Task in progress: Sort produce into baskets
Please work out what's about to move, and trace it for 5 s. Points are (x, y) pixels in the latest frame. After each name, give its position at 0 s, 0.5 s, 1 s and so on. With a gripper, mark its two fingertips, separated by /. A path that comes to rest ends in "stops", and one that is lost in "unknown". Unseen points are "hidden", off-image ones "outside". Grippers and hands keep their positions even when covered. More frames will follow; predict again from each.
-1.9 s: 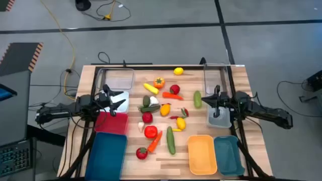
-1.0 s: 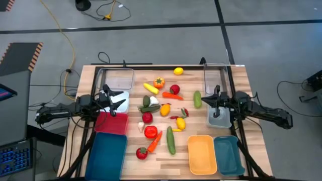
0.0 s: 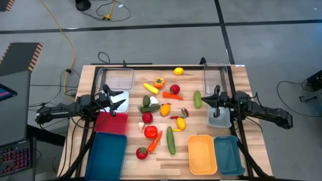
robot's left gripper: (124, 93)/(126, 100) (124, 93)/(126, 100) (124, 93)/(126, 100) (123, 91)/(125, 97) (131, 79)/(135, 85) (155, 73)/(159, 79) (159, 71)/(166, 77) (155, 72)/(163, 80) (157, 76)/(164, 84) (156, 77)/(163, 85) (157, 79)/(164, 87)

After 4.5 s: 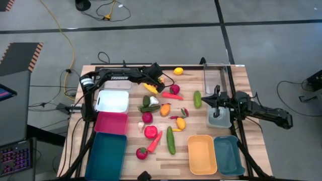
orange tomato: (159, 83) (160, 83) (160, 82) (154, 80) (144, 78) (126, 77) (124, 77) (124, 79) (125, 81) (125, 81) hidden
robot's left gripper: (156, 77)/(163, 85) (157, 79)/(164, 87) (157, 79)/(163, 86) (159, 75)/(165, 82) (142, 66)/(149, 74) (123, 71)/(132, 77) (121, 74)/(129, 78) (120, 78)/(128, 81) (120, 77)/(130, 82) (130, 70)/(137, 77) (142, 80)/(145, 91)

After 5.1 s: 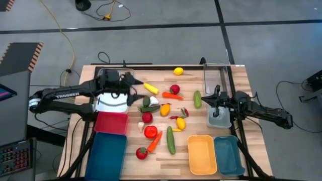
red bell pepper: (151, 132) hidden hidden hidden hidden hidden hidden hidden hidden (124, 79) (123, 81)
robot's left gripper: (144, 84)/(146, 96) (154, 105)/(155, 119) (156, 122)/(155, 136) (153, 125)/(151, 139) (152, 124)/(150, 138) (152, 125)/(150, 138) (152, 126)/(151, 136) (149, 108)/(149, 119) (129, 79)/(135, 88) (121, 77)/(127, 84) (120, 77)/(128, 85)

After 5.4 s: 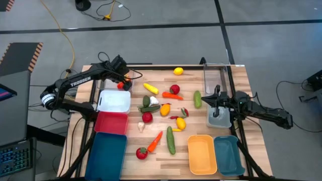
robot's left gripper: (123, 77)/(131, 84) (135, 71)/(141, 80) (155, 83)/(158, 95) (170, 95)/(172, 107) (166, 100)/(171, 112) (163, 104)/(167, 114) (163, 105)/(168, 115) (164, 106)/(167, 114) (165, 105)/(166, 114) (166, 104)/(167, 113) (172, 104)/(170, 114)

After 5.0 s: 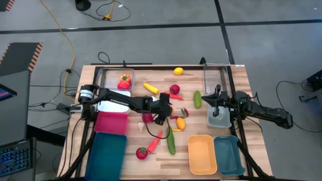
orange mango: (169, 110) (169, 110) (169, 110) (170, 110) hidden hidden hidden hidden (111, 101) stops
robot's left gripper: (172, 104)/(170, 114) (170, 104)/(168, 113) (169, 107)/(166, 116) (169, 106)/(168, 113) (163, 101)/(161, 109) (139, 100)/(139, 109) (119, 98)/(120, 107) (113, 98)/(115, 109) (119, 97)/(121, 108) stops
robot's right gripper: (201, 98)/(202, 97) (201, 98)/(202, 97) (201, 98)/(202, 97) (201, 98)/(202, 97) (201, 98)/(202, 97) (201, 98)/(202, 97) (201, 98)/(202, 97) (202, 96)/(202, 95) (207, 94)/(208, 89) (209, 95)/(209, 86) (197, 103)/(197, 95)

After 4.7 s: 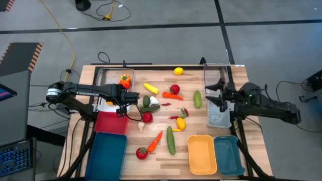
yellow lemon: (181, 123) (181, 123) (181, 123) (181, 123) (181, 123) hidden (156, 110) (140, 100) (123, 98) (118, 99) (120, 108)
robot's left gripper: (121, 97)/(123, 108) (121, 97)/(123, 108) (122, 93)/(124, 104) (119, 90)/(122, 101) (119, 90)/(122, 101) (119, 90)/(122, 101) (116, 87)/(120, 99) (113, 84)/(117, 96) stops
robot's right gripper: (205, 97)/(204, 88) (191, 107)/(192, 100) (180, 121)/(185, 115) (178, 124)/(184, 120) (178, 125)/(184, 120) (177, 127)/(182, 123) (159, 119)/(163, 114) (137, 103)/(139, 97) (118, 100)/(121, 95) (115, 100)/(118, 93) (119, 97)/(122, 90)

